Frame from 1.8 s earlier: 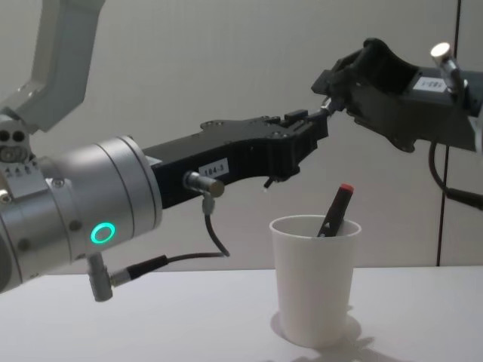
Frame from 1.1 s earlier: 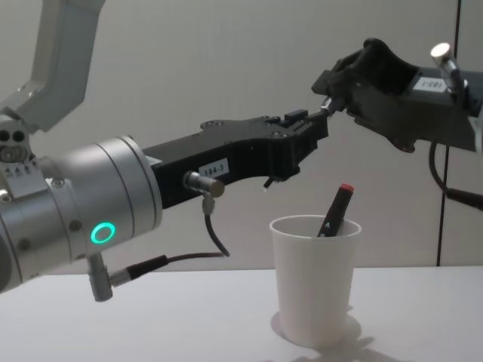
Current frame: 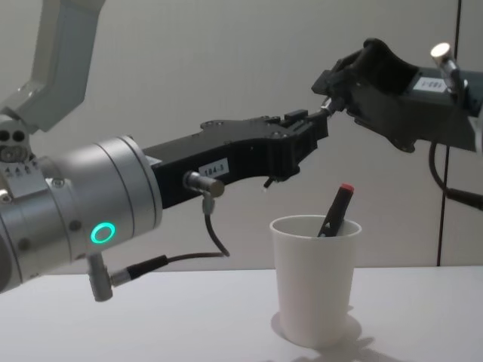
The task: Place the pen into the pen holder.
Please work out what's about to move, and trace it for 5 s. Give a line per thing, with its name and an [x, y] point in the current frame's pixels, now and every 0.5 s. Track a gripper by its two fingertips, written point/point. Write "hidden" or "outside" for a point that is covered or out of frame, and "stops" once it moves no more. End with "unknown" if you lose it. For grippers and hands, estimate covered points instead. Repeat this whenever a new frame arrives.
black pen with silver tip: [318, 118] [318, 118] [321, 120] [329, 119] [337, 118] [345, 118] [363, 118] [375, 114] [383, 107] [372, 120] [349, 146]
left gripper: [303, 121]/[321, 125] [303, 121]/[321, 125] [297, 118]/[330, 124] [290, 118]/[338, 125] [283, 118]/[346, 126] [275, 118]/[354, 127] stops
right gripper: [321, 83]/[337, 89] [321, 83]/[337, 89] [322, 84]/[338, 90] [330, 83]/[346, 89] [337, 81]/[353, 87] [344, 80]/[361, 86] [358, 81]/[374, 86] [365, 79]/[382, 84] [369, 76]/[385, 81] [358, 92]/[372, 98] [335, 116]/[350, 122]

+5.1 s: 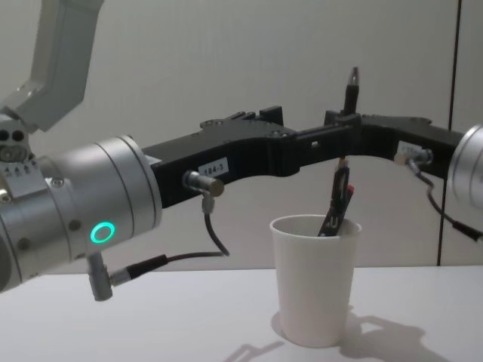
black pen with silver tip: [344, 152] [328, 167] [317, 198] [298, 261] stops
left gripper: [275, 118]/[354, 127] [275, 118]/[354, 127] [275, 118]/[354, 127] [275, 118]/[354, 127] [275, 118]/[354, 127] [275, 118]/[354, 127] [273, 119]/[352, 129] [264, 125]/[341, 137] [254, 131]/[330, 145] [239, 139]/[313, 154] [204, 150]/[277, 169]
right gripper: [331, 121]/[345, 127] [315, 136]/[329, 142] [307, 153]/[324, 160] [295, 161]/[323, 174] [288, 161]/[324, 175] [300, 160]/[338, 173] [336, 160]/[377, 170] [364, 167]/[415, 181] [393, 175]/[453, 192] [416, 183]/[481, 202] [417, 190]/[481, 210]

